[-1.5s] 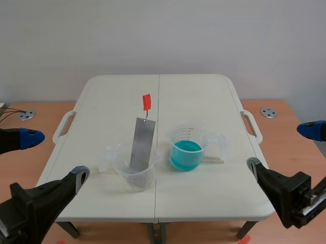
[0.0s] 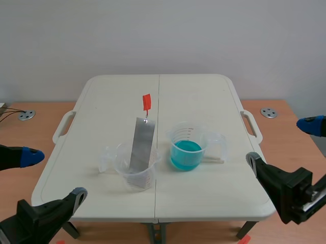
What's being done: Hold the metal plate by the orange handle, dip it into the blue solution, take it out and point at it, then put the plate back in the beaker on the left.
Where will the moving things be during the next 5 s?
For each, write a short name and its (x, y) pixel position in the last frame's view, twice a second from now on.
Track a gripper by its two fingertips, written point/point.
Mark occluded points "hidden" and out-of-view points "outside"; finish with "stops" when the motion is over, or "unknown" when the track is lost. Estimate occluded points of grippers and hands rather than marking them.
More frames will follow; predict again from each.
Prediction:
metal plate with orange handle: (142, 145) (142, 145) (142, 145) (142, 145) (142, 145) (142, 145) (142, 145) (142, 145) (142, 145) (140, 144) (136, 143)
robot's left gripper: (43, 160)/(81, 190) (19, 214)/outside outside outside outside outside outside outside outside outside outside
robot's right gripper: (258, 154)/(305, 126) (257, 149)/(304, 122) (234, 126)/(279, 100) (208, 113)/(250, 93) (186, 97)/(225, 87) (160, 94)/(197, 87) (132, 98)/(168, 93) (117, 102)/(153, 98) (115, 108)/(147, 104) (122, 105)/(141, 102) (130, 103)/(131, 103)

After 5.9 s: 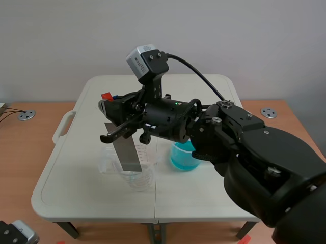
metal plate with orange handle: (122, 138) (126, 117) (131, 96) (150, 86) (172, 79) (195, 73) (199, 71) (203, 69) stops
robot's left gripper: outside outside outside outside outside outside outside (51, 124)/(51, 124) (122, 110)/(122, 110) (156, 117)/(156, 117) (165, 118)/(165, 118)
robot's right gripper: (106, 104)/(106, 104) (96, 83)/(97, 82) (109, 50)/(110, 50) (135, 17)/(136, 16) (176, 9)/(176, 9) (189, 19)/(190, 18) (198, 19)/(198, 19) (201, 16)/(201, 15) (198, 16)/(198, 16) stops

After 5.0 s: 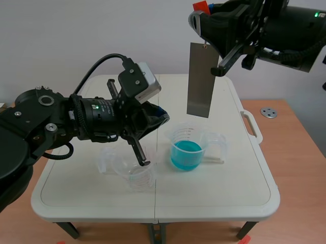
metal plate with orange handle: (202, 69) (201, 70) (201, 70) (201, 70) (202, 81) (195, 97) (195, 116) (192, 125) (190, 133) stops
robot's left gripper: (165, 118)/(165, 118) (163, 116)/(163, 116) (99, 98)/(99, 98) outside outside outside outside outside outside stops
robot's right gripper: (198, 17)/(198, 17) (198, 18)/(198, 18) (198, 18)/(198, 18) (198, 19)/(198, 19) (199, 34)/(199, 33) (192, 53)/(192, 53) (192, 76)/(192, 76) (185, 94)/(186, 94) (183, 97)/(183, 97) stops

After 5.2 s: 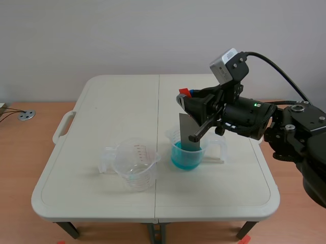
metal plate with orange handle: (190, 133) (190, 133) (188, 132) (194, 113) (195, 92) (194, 86) (193, 83) stops
robot's left gripper: outside outside outside outside outside outside outside (70, 126)/(70, 126) (133, 128)/(133, 128) (153, 128)/(153, 128) (163, 127)/(163, 127)
robot's right gripper: (183, 97)/(183, 97) (183, 97)/(183, 97) (183, 95)/(184, 95) (192, 75)/(193, 75) (193, 47)/(193, 46) (191, 34)/(192, 34) (190, 29)/(190, 29) stops

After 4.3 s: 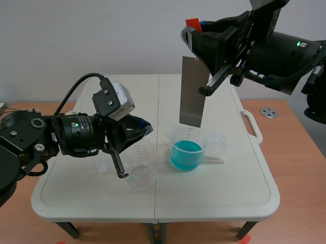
metal plate with orange handle: (194, 81) (194, 81) (194, 82) (194, 82) (193, 81) (190, 70) (158, 80) (127, 90) (108, 98) (111, 101) (116, 111)
robot's left gripper: (149, 129)/(149, 129) (163, 128)/(163, 128) (164, 125)/(164, 125) (117, 114)/(117, 114) outside outside outside outside outside outside outside
robot's right gripper: (190, 31)/(190, 31) (190, 31)/(190, 31) (190, 32)/(190, 32) (190, 32)/(190, 32) (190, 30)/(190, 30) (183, 20)/(183, 20) (146, 31)/(146, 30) (104, 43)/(104, 43) (86, 46)/(86, 45) (89, 50)/(89, 49) (97, 65)/(97, 65)

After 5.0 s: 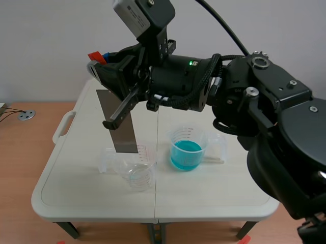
metal plate with orange handle: (116, 111) (119, 133) (122, 140) (126, 148) (132, 150) (141, 144) stops
robot's left gripper: outside outside outside outside outside outside outside (40, 201)/(81, 236) (53, 127)/(105, 170) (59, 93)/(118, 139) (59, 91)/(119, 137)
robot's right gripper: (97, 65)/(97, 65) (100, 93)/(100, 93) (111, 111)/(111, 111) (113, 119)/(114, 119) (124, 112)/(134, 106) (126, 111)/(161, 94) (158, 93)/(198, 70) (183, 123)/(226, 92) (211, 168)/(257, 127) (220, 187)/(265, 144) (220, 188)/(264, 145)

